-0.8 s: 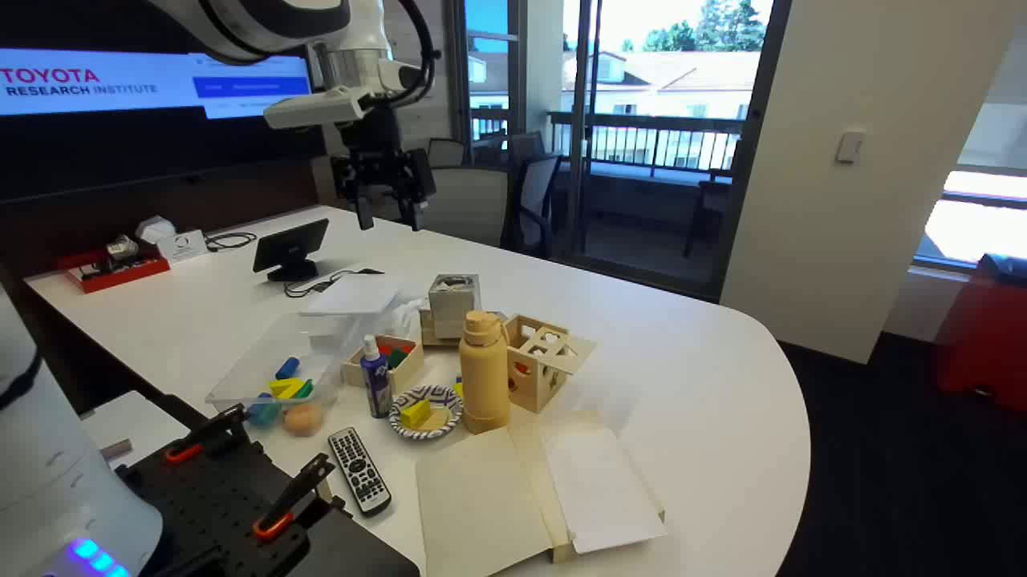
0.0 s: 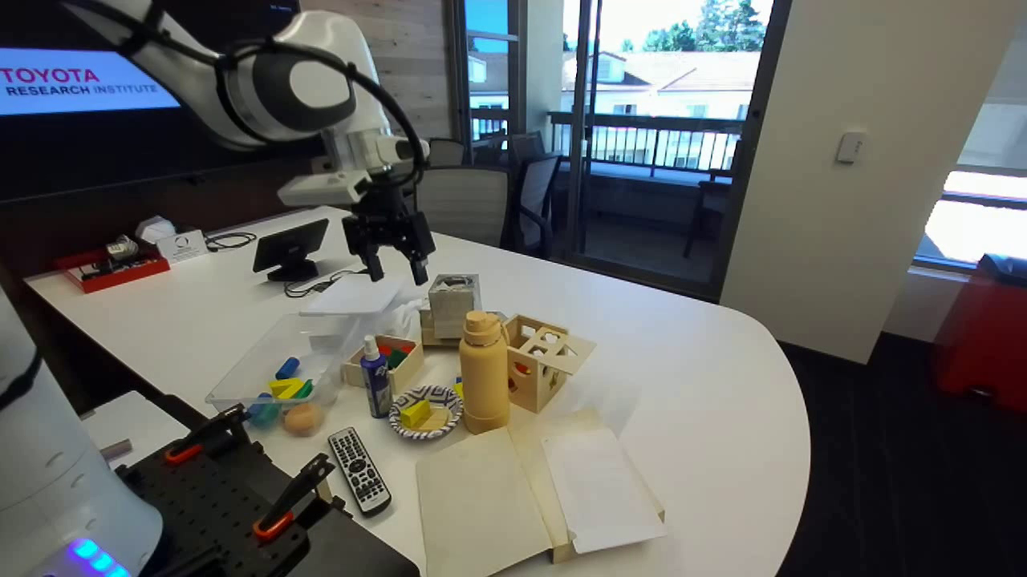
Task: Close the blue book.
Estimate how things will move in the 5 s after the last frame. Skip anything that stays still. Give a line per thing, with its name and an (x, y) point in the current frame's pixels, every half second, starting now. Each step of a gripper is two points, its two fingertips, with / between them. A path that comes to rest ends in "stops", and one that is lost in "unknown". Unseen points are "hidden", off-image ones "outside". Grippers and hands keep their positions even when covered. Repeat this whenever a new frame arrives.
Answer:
blue book: (538, 489) (538, 489) (538, 489) (538, 489) (538, 489) (539, 489) (545, 488) (555, 484) (566, 478) (576, 474) (580, 476)
gripper: (422, 279)/(381, 277) (433, 374)/(400, 367) (420, 461)/(393, 448) (425, 491)/(397, 478) (433, 502)/(407, 488) (442, 500)/(420, 486) (450, 498)/(429, 482) (479, 478)/(457, 465) (503, 455)/(480, 445) (539, 425)/(515, 415) (573, 395)/(548, 383)

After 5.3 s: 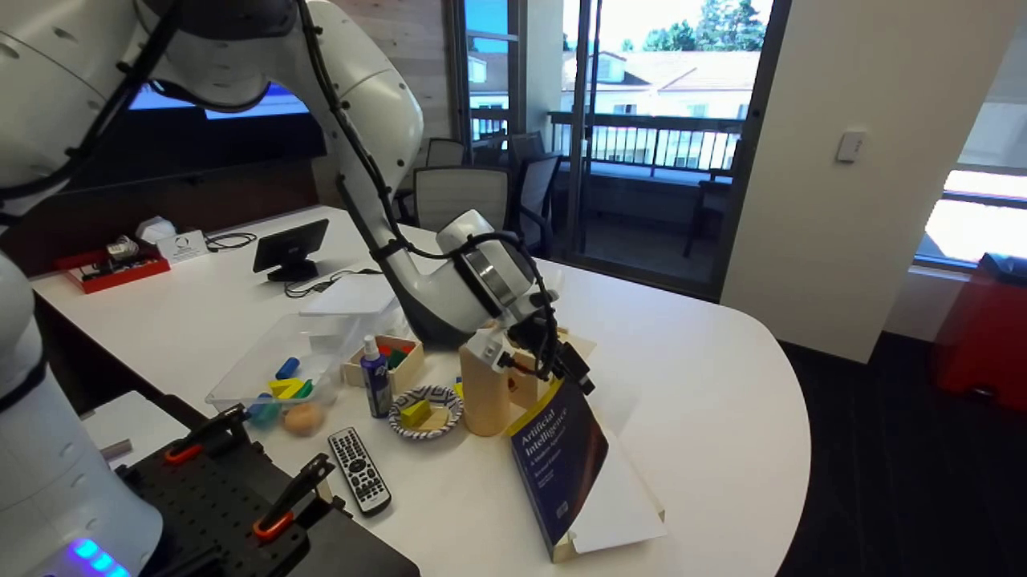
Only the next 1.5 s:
gripper: (587, 388)/(561, 374) (605, 369)/(576, 356) (534, 416)/(504, 396) (473, 423)/(443, 400)

